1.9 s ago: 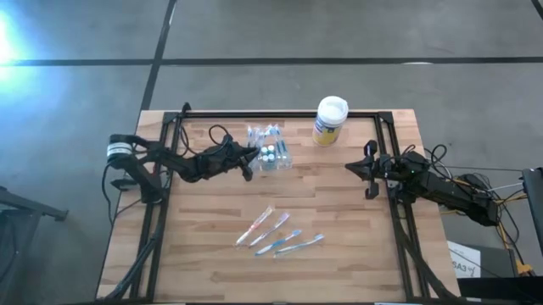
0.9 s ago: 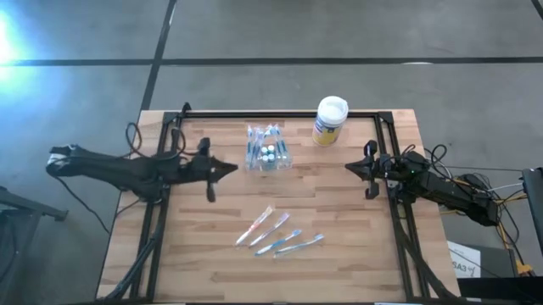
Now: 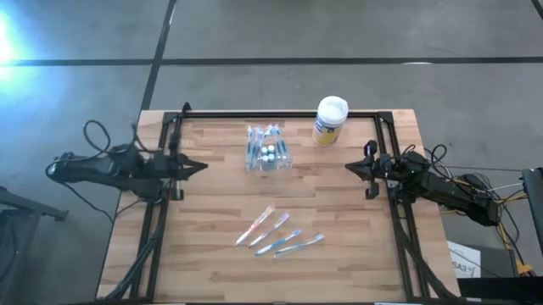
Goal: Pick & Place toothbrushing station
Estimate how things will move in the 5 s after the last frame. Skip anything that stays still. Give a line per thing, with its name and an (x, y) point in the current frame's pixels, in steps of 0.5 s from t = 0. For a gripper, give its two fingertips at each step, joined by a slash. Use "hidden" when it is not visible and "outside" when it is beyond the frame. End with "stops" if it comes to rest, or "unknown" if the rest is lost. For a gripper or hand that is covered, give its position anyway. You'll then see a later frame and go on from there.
pink wrapped toothbrush: (255, 225) (255, 225) (255, 225) (255, 225) (255, 225) (255, 225) (255, 225) (255, 225) (255, 225) (254, 219) (257, 204)
robot's left gripper: (210, 166)/(210, 166) (210, 173)/(210, 173) (214, 179)/(214, 179) (215, 180)/(215, 180) (224, 174)/(224, 174) (253, 198)/(254, 202) (259, 214)/(263, 225) (258, 217)/(262, 228) (257, 216)/(260, 226) (259, 220)/(259, 221) (263, 203)/(263, 203)

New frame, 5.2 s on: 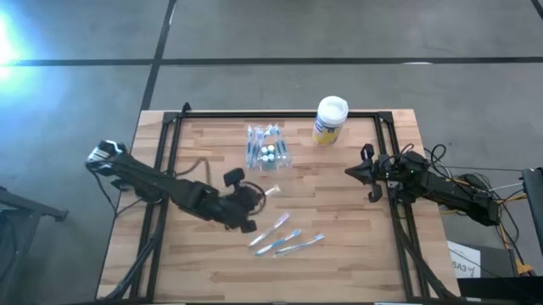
pink wrapped toothbrush: (258, 197) (265, 193) (282, 193) (309, 182) (313, 182) (312, 186) (312, 187) (312, 187) (312, 188) (301, 172) (289, 157)
robot's left gripper: (264, 195)/(264, 195) (269, 190)/(269, 191) (288, 193)/(288, 194) (312, 182)/(312, 182) (315, 183)/(315, 183) (315, 184)/(315, 184) (314, 182)/(314, 182) (313, 186)/(313, 187) (285, 191)/(284, 196) (236, 187)/(236, 188) (230, 188)/(230, 189)
robot's right gripper: (345, 172)/(345, 172) (345, 176)/(345, 174) (344, 186)/(340, 176) (337, 186)/(334, 174) (325, 187)/(321, 176) (319, 189)/(315, 177) (314, 187)/(312, 181) (313, 187)/(313, 186) (313, 188)/(313, 188) (312, 186)/(312, 185) (290, 154)/(290, 153)

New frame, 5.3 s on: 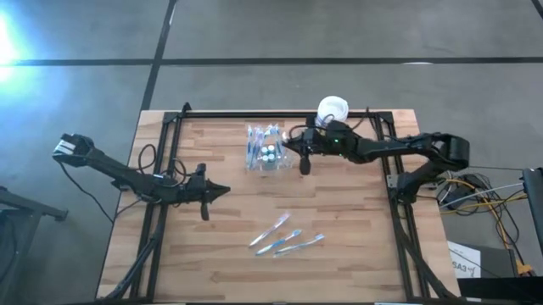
robot's right gripper: (282, 143)/(282, 143) (279, 145)/(279, 145) (279, 151)/(280, 147) (285, 142)/(288, 133) (287, 145)/(288, 141) (271, 152)/(271, 152) (265, 147)/(265, 147) (277, 137)/(277, 137) (287, 134)/(287, 134) (328, 152)/(328, 152) (358, 169)/(358, 169)

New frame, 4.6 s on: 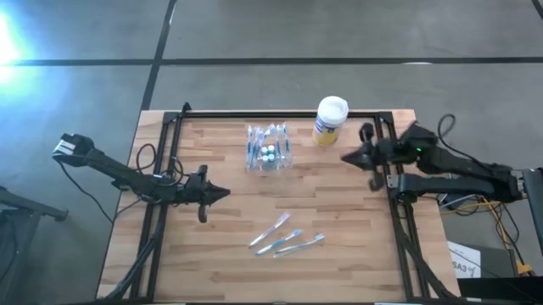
robot's left gripper: (230, 191)/(230, 192) (231, 197)/(231, 197) (230, 188)/(230, 188) (229, 182)/(229, 182) (228, 186)/(228, 186) (258, 199)/(258, 200) (276, 221)/(279, 227) (277, 218)/(283, 230) (274, 215)/(280, 228) (278, 225)/(279, 225) (277, 216)/(277, 216)
robot's right gripper: (339, 158)/(339, 157) (360, 169)/(360, 169) (352, 173)/(352, 172) (345, 171)/(345, 171) (348, 179)/(348, 179) stops

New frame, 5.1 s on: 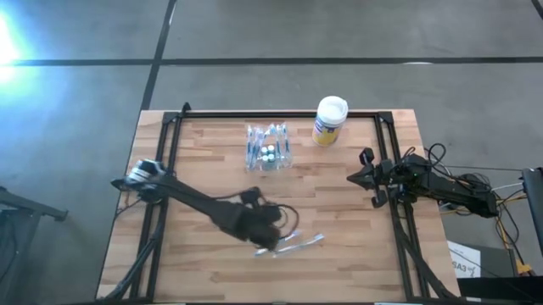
purple wrapped toothbrush: hidden (235, 202) (218, 194) (207, 185) (206, 180) (210, 164) (214, 147) (248, 143) (260, 142) stops
robot's left gripper: (273, 212)/(273, 212) (242, 200)/(242, 200) (220, 191)/(220, 191) (211, 188)/(211, 188) (208, 188)/(208, 188) (207, 172)/(207, 172) (223, 149)/(223, 149) (258, 133)/(258, 133) (258, 138)/(258, 138) (258, 137)/(258, 137) (257, 142)/(257, 142)

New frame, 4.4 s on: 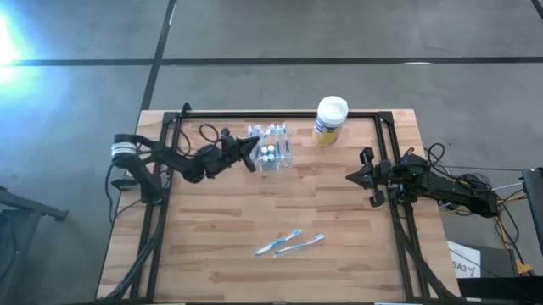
robot's left gripper: (259, 137)/(259, 137) (257, 141)/(257, 141) (257, 143)/(258, 144) (255, 141)/(259, 146) (235, 143)/(238, 149) (228, 160)/(229, 161) (215, 180)/(215, 180) (211, 177)/(211, 177) (206, 178)/(206, 179) (210, 177)/(210, 177) (212, 178)/(212, 179)

